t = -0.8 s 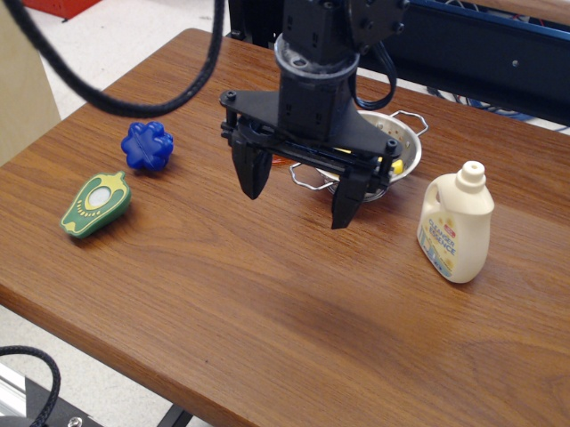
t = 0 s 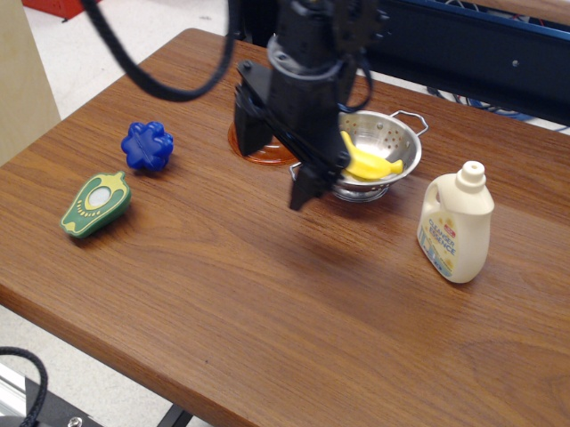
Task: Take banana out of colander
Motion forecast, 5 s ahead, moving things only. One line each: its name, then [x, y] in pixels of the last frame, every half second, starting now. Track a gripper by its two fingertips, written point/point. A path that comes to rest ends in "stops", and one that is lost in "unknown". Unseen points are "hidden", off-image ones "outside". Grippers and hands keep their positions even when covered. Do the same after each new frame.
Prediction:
yellow toy banana: [362, 161] [362, 161] [362, 161] [362, 161] [362, 161] [364, 158] [369, 141] [375, 125] [331, 128] [269, 163] [226, 202]
black robot gripper: [246, 156]/[295, 209] [299, 124]/[314, 165] [342, 109]/[335, 144] [365, 117]/[353, 154] [371, 131]/[358, 164] [377, 145]/[362, 173] [383, 135]/[372, 158] [389, 125]/[383, 144] [344, 129]/[339, 148] [281, 165]/[275, 185] [237, 204]/[230, 226]

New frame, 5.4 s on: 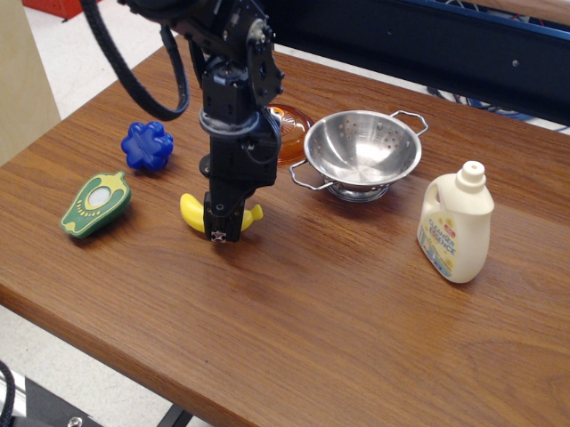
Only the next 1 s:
black robot gripper: [230, 218]/[222, 240] [235, 204]/[224, 245] [249, 160]/[241, 200]

